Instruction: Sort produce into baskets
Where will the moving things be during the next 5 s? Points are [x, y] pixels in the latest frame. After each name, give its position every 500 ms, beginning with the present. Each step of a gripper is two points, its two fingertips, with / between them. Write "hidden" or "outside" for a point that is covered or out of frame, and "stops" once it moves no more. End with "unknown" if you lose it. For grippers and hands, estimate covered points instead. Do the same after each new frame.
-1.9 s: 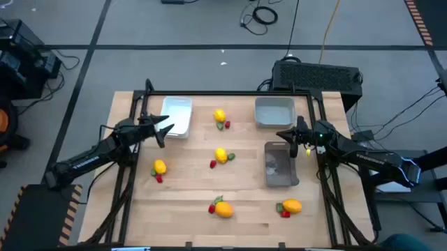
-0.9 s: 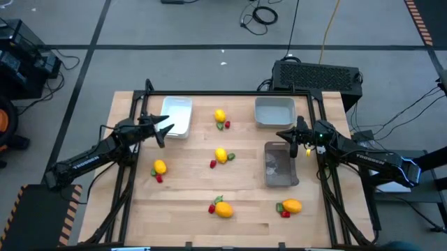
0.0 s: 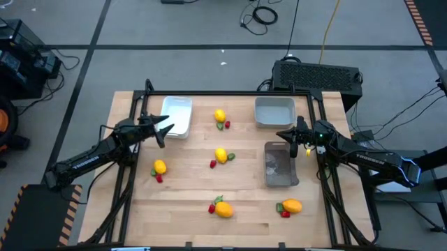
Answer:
robot's left gripper: [170, 117]/[174, 125] [170, 117]/[174, 125] [170, 117]/[174, 125] [170, 117]/[174, 125] [170, 117]/[174, 125] [170, 117]/[174, 122] [169, 110]/[171, 116] [187, 124]/[187, 133] [193, 125]/[194, 134] stops
robot's right gripper: [276, 133]/[276, 133] [276, 133]/[276, 133] [276, 133]/[276, 133] [276, 132]/[276, 132] [276, 132]/[276, 132] [277, 126]/[277, 126] [274, 125]/[274, 122] [245, 132]/[246, 126] [216, 147]/[217, 137] [211, 147]/[216, 138] [215, 150]/[221, 143]

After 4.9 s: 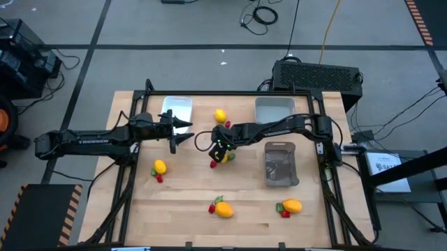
yellow lemon: [222, 155] [222, 155] [222, 155] [222, 155] [223, 155] [224, 155] [230, 139] [238, 126] [250, 119] [263, 112] [272, 110]
robot's right gripper: [215, 149]/[221, 142] [215, 154]/[221, 147] [217, 152]/[224, 147] [215, 152]/[224, 145] [214, 155]/[223, 149] [216, 157]/[225, 151] [217, 151]/[224, 146] [239, 113]/[247, 108] [260, 102]/[267, 96] [264, 103]/[272, 95] [261, 107]/[270, 99]

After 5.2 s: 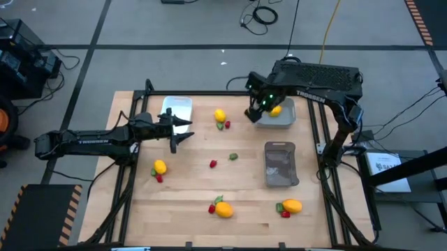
robot's left gripper: [193, 122]/[194, 132] [193, 118]/[194, 128] [204, 139]/[205, 147] [209, 159]/[208, 168] stops
robot's right gripper: [253, 121]/[262, 114] [250, 188]/[257, 178] [282, 238]/[290, 225] [299, 235]/[300, 219] [293, 219]/[296, 205] [291, 217]/[293, 203] [295, 218]/[297, 204] [290, 222]/[295, 209] [296, 228]/[306, 218] [303, 234]/[305, 219] [309, 229]/[305, 214]

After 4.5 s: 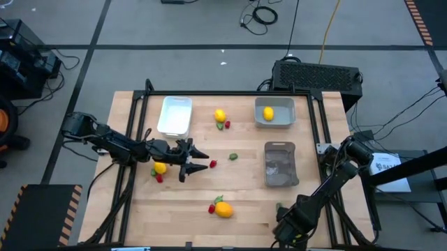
orange mango: hidden hidden hidden hidden hidden hidden hidden hidden [275, 103] [277, 108] [280, 115]
robot's left gripper: [210, 158]/[208, 168] [210, 158]/[208, 168] [210, 158]/[208, 168] [210, 158]/[208, 168] [210, 158]/[208, 168] [210, 158]/[208, 167] [210, 158]/[208, 168] [210, 158]/[208, 167] [210, 158]/[208, 168] [214, 157]/[211, 168] [215, 148]/[212, 159]
robot's right gripper: [303, 234]/[305, 219] [309, 229]/[305, 214] [310, 225]/[308, 210] [309, 224]/[308, 209] [305, 227]/[305, 212] [303, 225]/[305, 214] [292, 215]/[294, 203] [262, 157]/[267, 147] [270, 111]/[279, 105] [279, 107]/[291, 101] [276, 110]/[287, 103]

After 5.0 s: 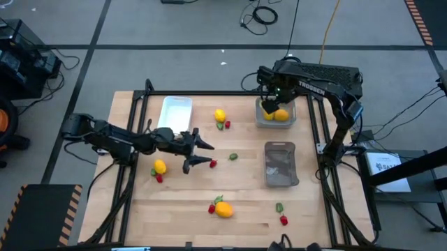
yellow lemon: [219, 115] [219, 115] [219, 115] hidden hidden hidden hidden hidden hidden [275, 108] [276, 108]
robot's left gripper: [215, 148]/[212, 159] [205, 134]/[207, 143] stops
robot's right gripper: [276, 110]/[287, 103] [226, 107]/[236, 101] [215, 111]/[225, 105] [213, 115]/[223, 110] [216, 118]/[224, 114] [214, 113]/[221, 109] [249, 105]/[256, 100] [273, 103]/[281, 97] [275, 107]/[283, 102] [269, 109]/[279, 103] [267, 110]/[278, 104]

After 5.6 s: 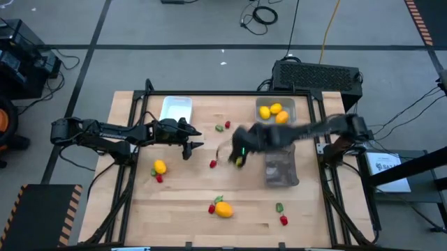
orange mango: [223, 209] [223, 209] [223, 209] [223, 209] [223, 209] [223, 209] [229, 208] [234, 191] [247, 139] hidden [273, 116]
robot's left gripper: [202, 134]/[204, 144] [203, 133]/[205, 142] [205, 134]/[207, 143] [205, 134]/[206, 144] [205, 135]/[206, 144] [205, 135]/[206, 144] [204, 135]/[206, 145] [196, 132]/[198, 142] [190, 130]/[192, 140] stops
robot's right gripper: [233, 152]/[241, 142] [220, 199]/[225, 185] [219, 202]/[225, 189] [218, 203]/[224, 190] [218, 214]/[222, 200] [218, 215]/[222, 202] [223, 217]/[227, 204] [225, 203]/[228, 190] [245, 134]/[252, 124] [269, 111]/[278, 105] [265, 108]/[277, 102]

